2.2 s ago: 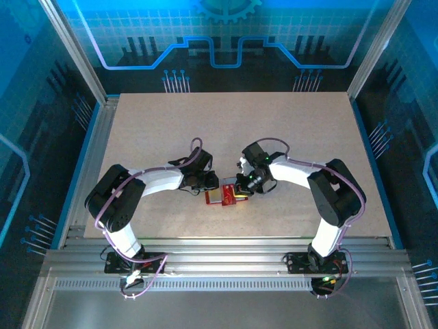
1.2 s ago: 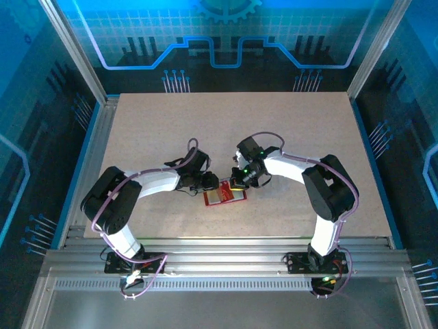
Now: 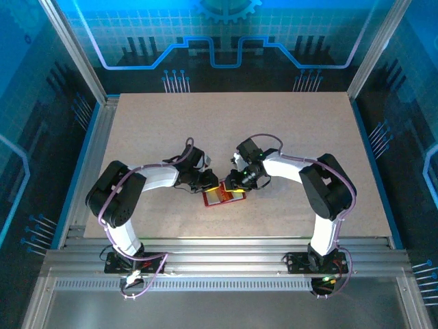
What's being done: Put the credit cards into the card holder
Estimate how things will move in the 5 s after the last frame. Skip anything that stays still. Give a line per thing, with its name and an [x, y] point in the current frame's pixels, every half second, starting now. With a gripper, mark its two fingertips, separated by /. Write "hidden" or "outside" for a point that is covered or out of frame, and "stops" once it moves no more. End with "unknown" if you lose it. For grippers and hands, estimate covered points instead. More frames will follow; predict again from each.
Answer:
red credit card with gold print: [223, 191] [223, 191] [222, 191] [221, 191] [219, 191] stops
robot's left gripper: [215, 187]/[218, 186] [214, 187]/[216, 186] [214, 187]/[216, 186] [204, 188]/[208, 186] [201, 192]/[204, 191] [203, 191]/[206, 190] [204, 191]/[207, 190] stops
robot's right gripper: [227, 190]/[234, 190] [223, 190]/[229, 191] [224, 190]/[225, 190] [223, 189]/[223, 189] [224, 189]/[224, 189] [224, 187]/[224, 187] [219, 188]/[219, 188] [216, 188]/[225, 188] [230, 187]/[241, 187] [236, 183]/[244, 181] [233, 179]/[240, 177]

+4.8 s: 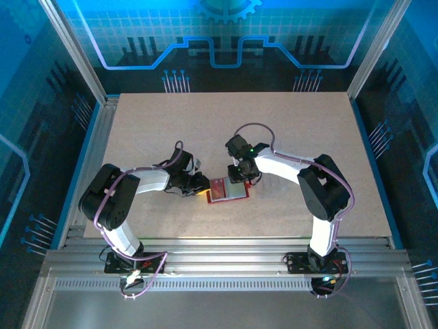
robot's left gripper: [206, 190]/[209, 189] [206, 190]/[209, 189] [206, 190]/[209, 189] [207, 190]/[209, 189] [207, 190]/[211, 188] [201, 191]/[207, 187] [195, 193]/[201, 188] [194, 189]/[201, 184] [215, 163]/[219, 161] [245, 154]/[246, 154] [251, 156]/[252, 155]
robot's right gripper: [234, 179]/[242, 177] [232, 179]/[239, 177] [235, 179]/[235, 179] [230, 178]/[230, 178] [213, 180]/[216, 180] [206, 178]/[213, 178] [218, 174]/[219, 174] [212, 187]/[216, 186] [246, 155]/[253, 156] [251, 158]/[257, 159] [251, 161]/[257, 162]

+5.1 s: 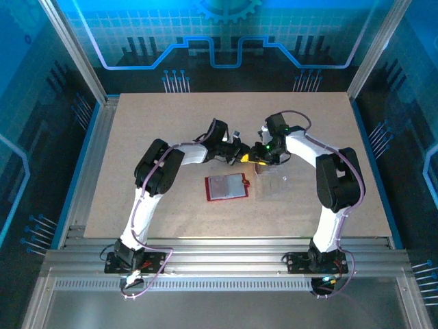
robot's left gripper: [252, 156]/[253, 155] [253, 159]/[254, 157] [253, 161]/[254, 159] [253, 162]/[254, 161] [253, 162]/[254, 161] [254, 163]/[255, 162] [254, 163]/[255, 162] [254, 164]/[256, 163] stops
robot's right gripper: [250, 161]/[257, 162] [249, 160]/[256, 162] [250, 160]/[255, 162] [251, 160]/[255, 162] [251, 158]/[256, 160] [250, 157]/[256, 158] [250, 158]/[256, 159] [252, 166]/[260, 167] [254, 170]/[261, 172] stops

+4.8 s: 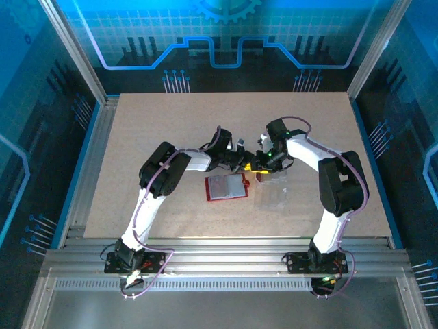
red credit card with gold print: [259, 173] [257, 173] [258, 173] [260, 172] [261, 170] [268, 168] [279, 171] [281, 173] stops
red credit card with black stripe: [258, 173] [257, 173] [257, 173] [258, 173] [258, 173] [258, 173] [261, 173] [264, 173] stops
robot's left gripper: [256, 165]/[257, 163] [257, 166]/[258, 164] [258, 167]/[259, 165] [258, 167]/[259, 166] [258, 167]/[259, 166] [256, 170]/[258, 168] [254, 171]/[256, 170] [253, 172]/[256, 169] [248, 167]/[255, 164] [258, 165]/[267, 164] [263, 174]/[269, 174]
robot's right gripper: [252, 170]/[259, 171] [253, 170]/[258, 171] [253, 168]/[258, 169] [256, 166]/[258, 166] [262, 169]/[262, 169] [270, 166]/[270, 167] [282, 171]/[283, 171] [284, 171]/[284, 172] [284, 174]/[284, 174] [282, 175]/[287, 177] [282, 171]/[290, 175]

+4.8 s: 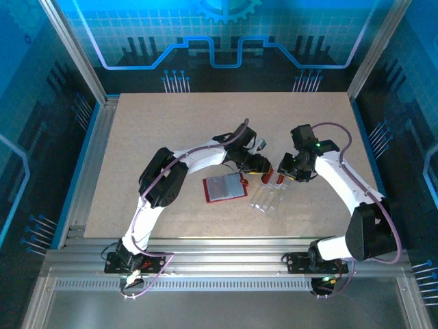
red credit card with black stripe: [267, 173] [269, 174] [270, 174] [270, 171] [264, 169] [253, 161] [247, 159] [241, 157] [235, 155] [234, 159] [233, 163]
robot's left gripper: [260, 172]/[268, 172] [265, 174]/[267, 174] [266, 174]/[266, 174] [266, 170]/[266, 170] [260, 167]/[260, 167] [250, 160]/[250, 160] [244, 159]/[245, 159] [236, 158]/[236, 158] [230, 155]/[230, 155] [229, 154]/[230, 153] [222, 159]/[226, 152]
robot's right gripper: [282, 172]/[289, 176] [282, 170]/[292, 174] [287, 172]/[301, 177] [291, 184]/[300, 187] [291, 182]/[297, 184] [291, 175]/[293, 176] [290, 165]/[296, 166] [264, 155]/[275, 156] [240, 156]/[249, 157] [234, 150]/[236, 151] [235, 151]/[235, 151]

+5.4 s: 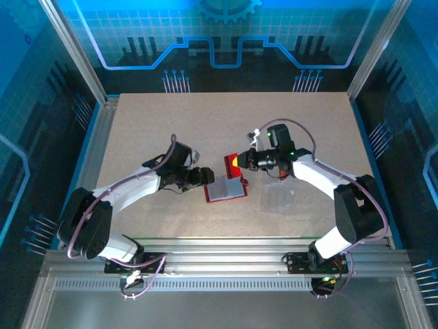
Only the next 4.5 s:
red credit card with black stripe: [233, 166] [231, 170] [230, 175] [229, 178] [229, 179] [228, 181] [228, 184] [228, 186] [223, 186] [218, 186]
robot's left gripper: [199, 184]/[213, 180] [200, 191]/[214, 190] stops
robot's right gripper: [234, 163]/[234, 163] [233, 173]/[233, 174] [233, 176]/[233, 176] [228, 175]/[228, 175] [227, 175]/[227, 175] [227, 177]/[227, 177] [228, 182]/[228, 182] [227, 185]/[227, 185] [224, 182]/[224, 182] [219, 185]/[220, 185]

